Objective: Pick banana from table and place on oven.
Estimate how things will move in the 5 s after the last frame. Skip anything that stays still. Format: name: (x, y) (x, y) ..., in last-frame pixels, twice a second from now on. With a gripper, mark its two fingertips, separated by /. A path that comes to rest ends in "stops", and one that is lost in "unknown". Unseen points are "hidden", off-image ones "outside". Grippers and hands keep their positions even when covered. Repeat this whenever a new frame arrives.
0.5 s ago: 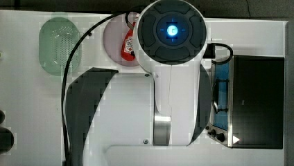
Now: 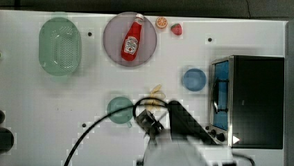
yellow peeled toy banana: (155, 99) hidden hidden hidden hidden hidden hidden hidden (175, 68) (188, 71) (226, 80)
gripper: (175, 147)/(151, 120) (175, 129)/(153, 104) (164, 109)/(148, 91) (161, 106)/(146, 90) (160, 105)/(148, 91) (157, 111)/(147, 101) (154, 105)/(149, 100) (158, 98)/(153, 92) (168, 93)/(160, 84) (185, 86)/(178, 75) (228, 99)/(221, 88)

